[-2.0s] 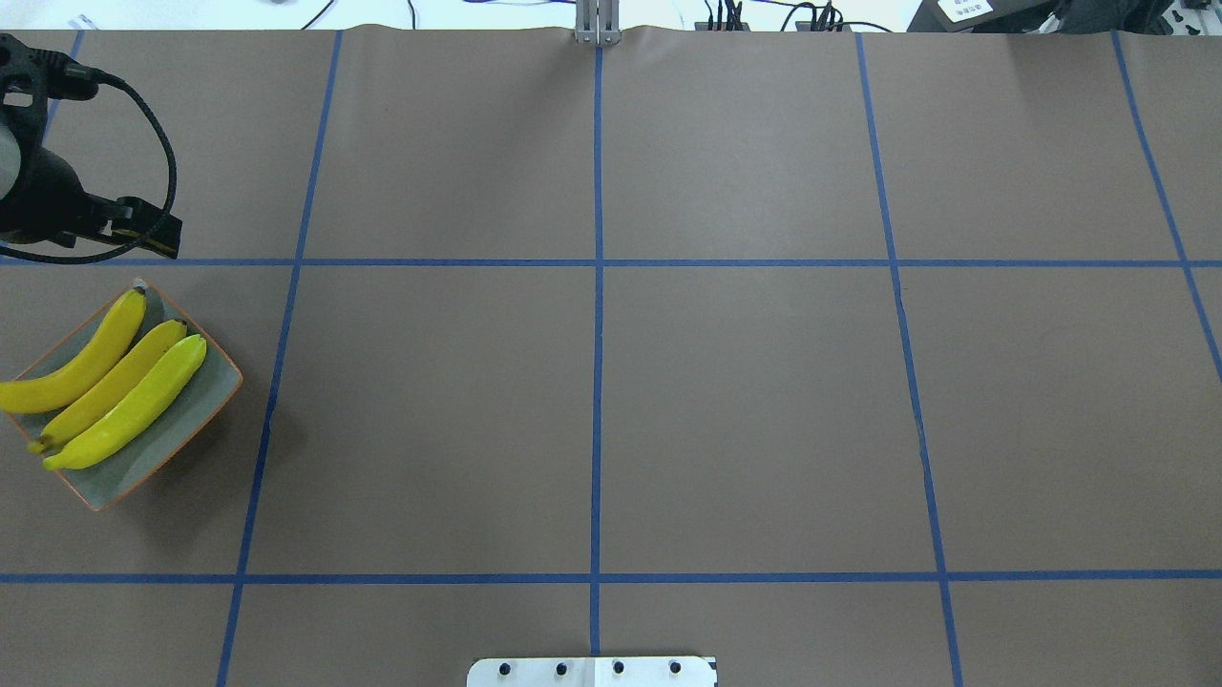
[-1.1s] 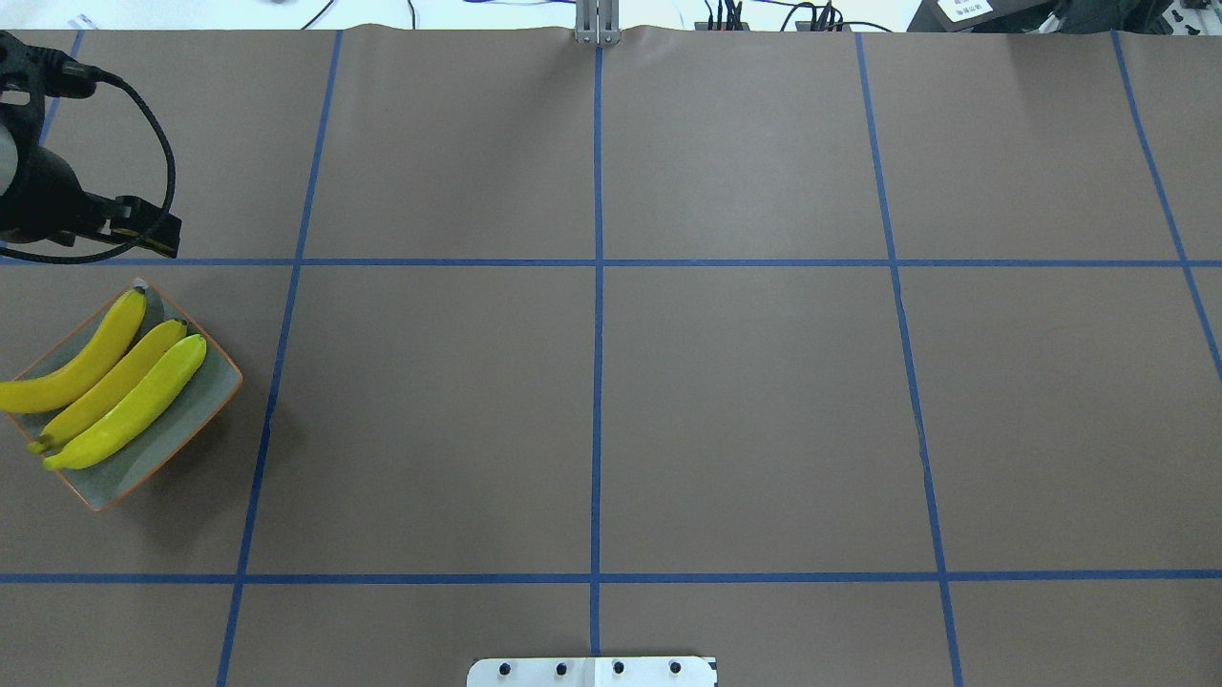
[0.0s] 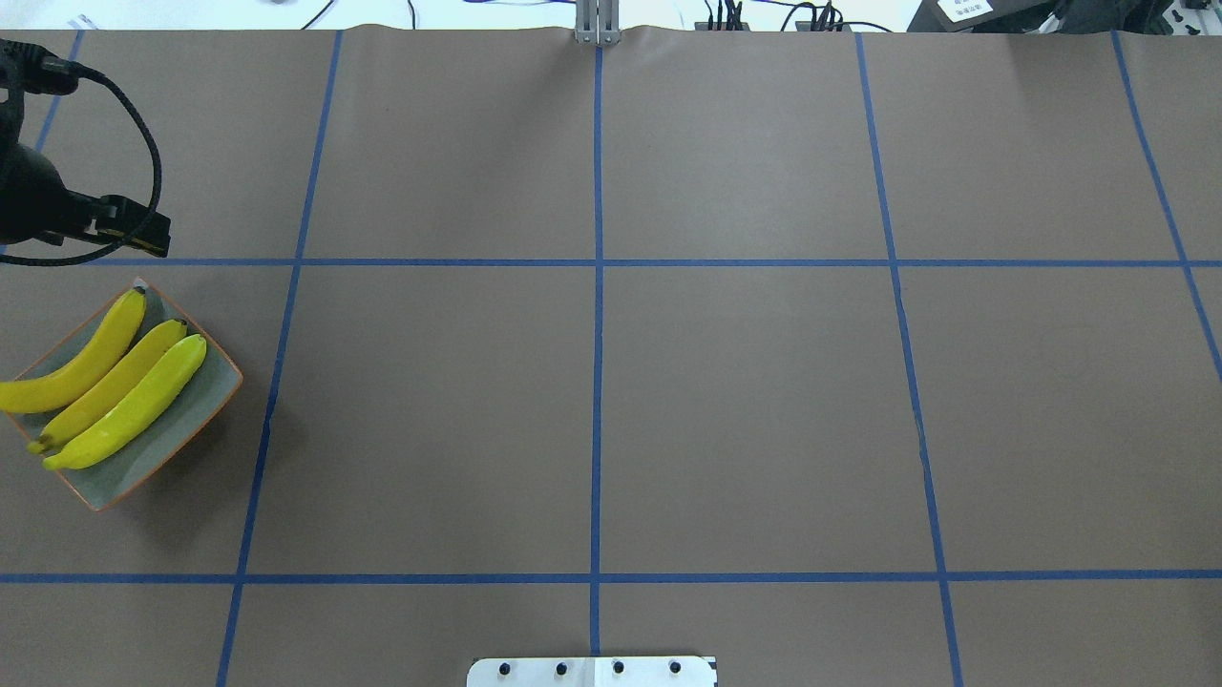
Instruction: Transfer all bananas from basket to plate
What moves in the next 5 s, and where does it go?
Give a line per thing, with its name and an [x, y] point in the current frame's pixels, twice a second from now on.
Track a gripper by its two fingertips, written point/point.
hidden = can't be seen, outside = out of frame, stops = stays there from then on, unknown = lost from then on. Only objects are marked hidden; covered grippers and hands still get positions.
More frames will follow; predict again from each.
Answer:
yellow banana: hidden hidden hidden hidden hidden hidden hidden hidden hidden [936, 131] [759, 146]
robot's left gripper: [65, 235]/[162, 247] [60, 236]/[157, 248] [58, 237]/[155, 248] [57, 236]/[155, 247] [54, 237]/[152, 249] [54, 238]/[152, 249] [56, 237]/[154, 248] [88, 236]/[183, 243] [201, 212]/[291, 200] [311, 195]/[389, 162] [407, 175]/[474, 124]
robot's right gripper: outside outside outside outside outside outside outside outside [1189, 166]/[1215, 179] [939, 148]/[966, 166] [754, 164]/[785, 188]

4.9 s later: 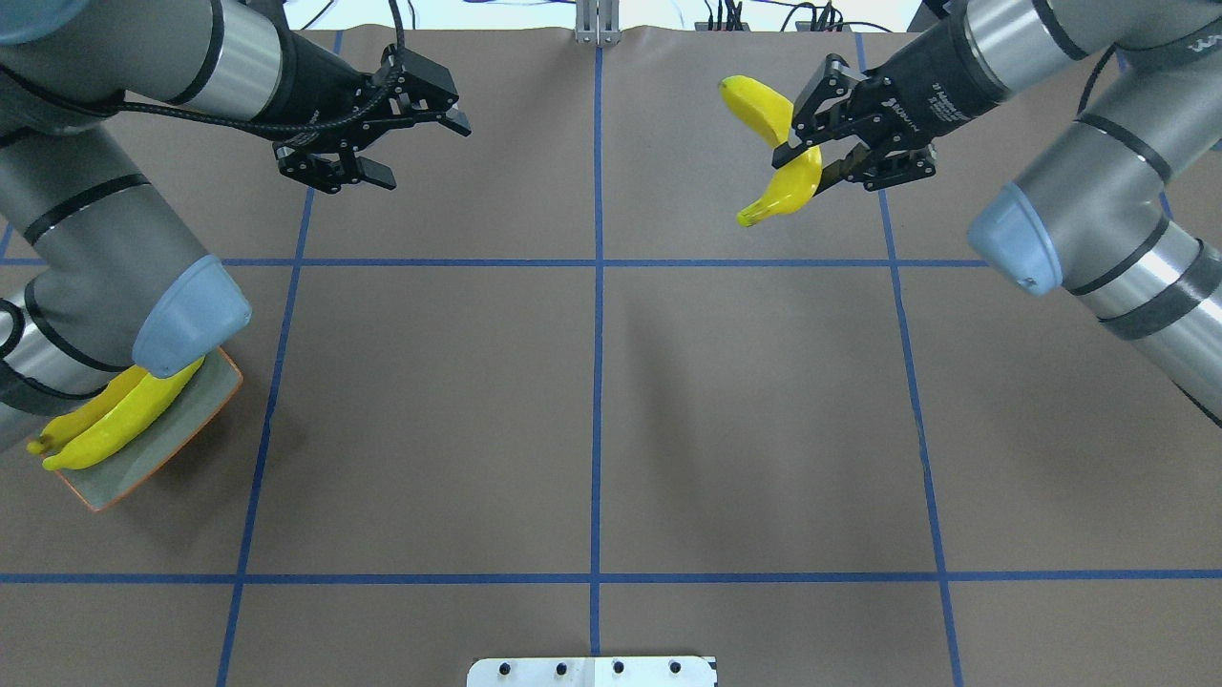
yellow banana: [779, 147] [674, 138] [625, 125] [594, 137] [562, 149] [541, 160] [546, 163] stops
robot's left gripper: [391, 176]/[459, 128] [445, 175]/[507, 118] [462, 166]/[522, 104] [489, 153]/[543, 80] [506, 147]/[553, 65] [520, 145]/[562, 58] [531, 147]/[568, 72] [543, 145]/[580, 72] [550, 151]/[585, 83] [553, 156]/[585, 96] [566, 155]/[588, 114]
robot's right gripper: [780, 163]/[810, 187] [671, 156]/[702, 184] [619, 143]/[645, 180] [576, 154]/[598, 198] [552, 162]/[570, 209] [540, 173]/[553, 223] stops

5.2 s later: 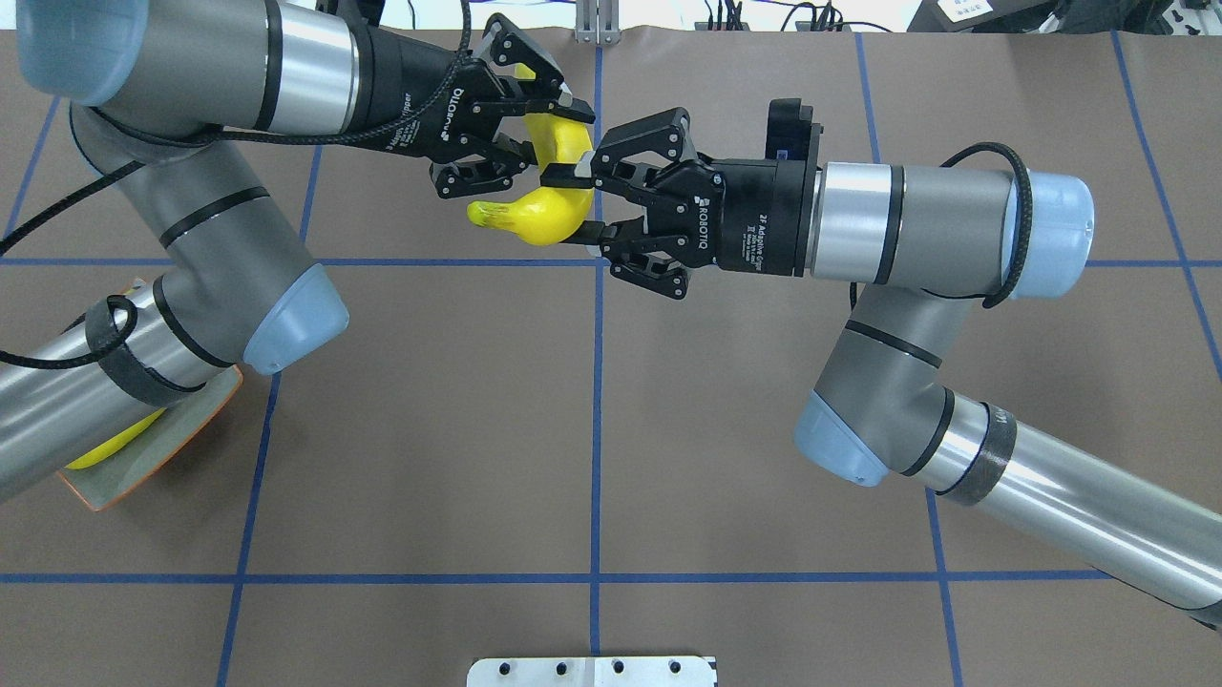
yellow banana: [546, 170] [544, 177] [468, 232] [343, 271] [270, 302] [198, 324] [152, 375] [135, 409] [129, 420] stops
robot's left gripper: [567, 156]/[589, 115] [564, 161]/[586, 121] [502, 208]/[525, 176] [380, 246]/[403, 226] [309, 277]/[333, 268] [233, 272]/[262, 273] [183, 334]/[216, 342] [166, 373]/[199, 386] [160, 383]/[192, 397] [166, 395]/[197, 409] [169, 397]/[199, 412]
robot's right gripper: [544, 176]/[553, 225] [554, 145]/[570, 243] [620, 163]/[631, 257] [691, 199]/[705, 271] [749, 208]/[772, 259] [835, 219]/[872, 246] [912, 215]/[960, 231] [963, 206]/[1016, 218] [987, 194]/[1041, 209] stops

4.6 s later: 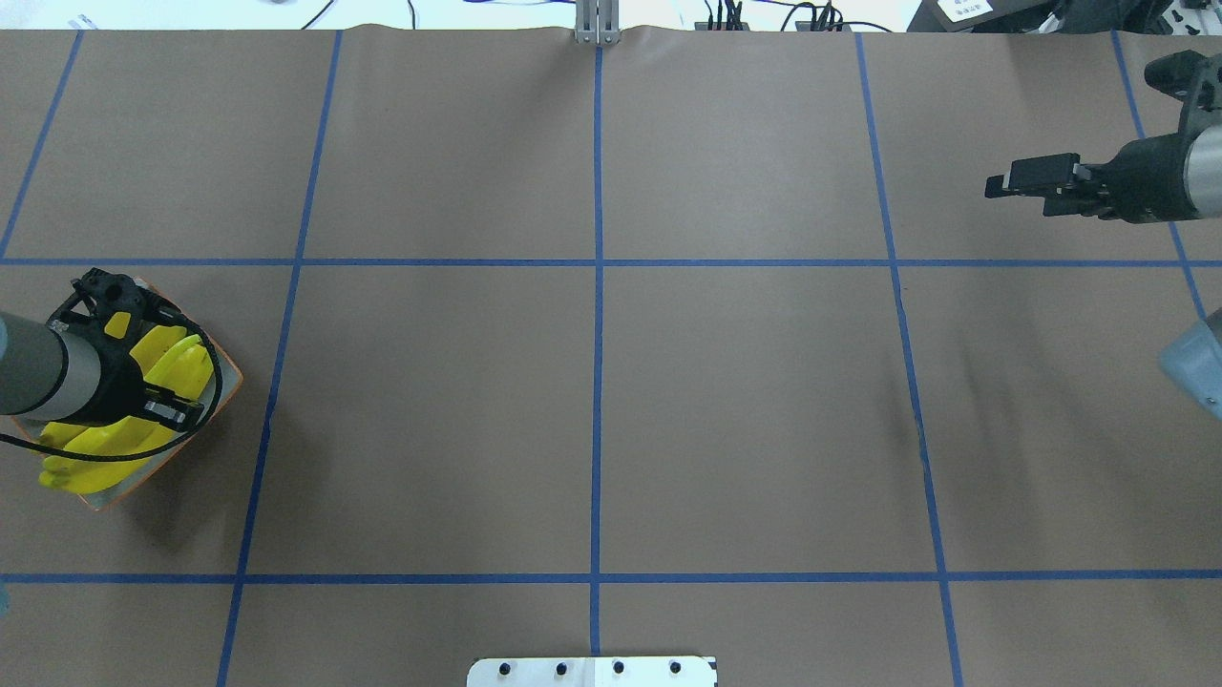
robot's left gripper: [167, 397]/[198, 410] [168, 397]/[198, 412] [165, 398]/[194, 415] [170, 396]/[198, 414] [164, 390]/[203, 417] [152, 381]/[211, 422] [128, 342]/[193, 380] [23, 280]/[94, 308] outside outside outside
robot's right gripper: [989, 189]/[1043, 206] [988, 187]/[1043, 204] [988, 184]/[1044, 202] [988, 184]/[1044, 202] [987, 181]/[1044, 200] [986, 179]/[1044, 199] [1024, 156]/[1085, 175] [1149, 149]/outside outside outside outside

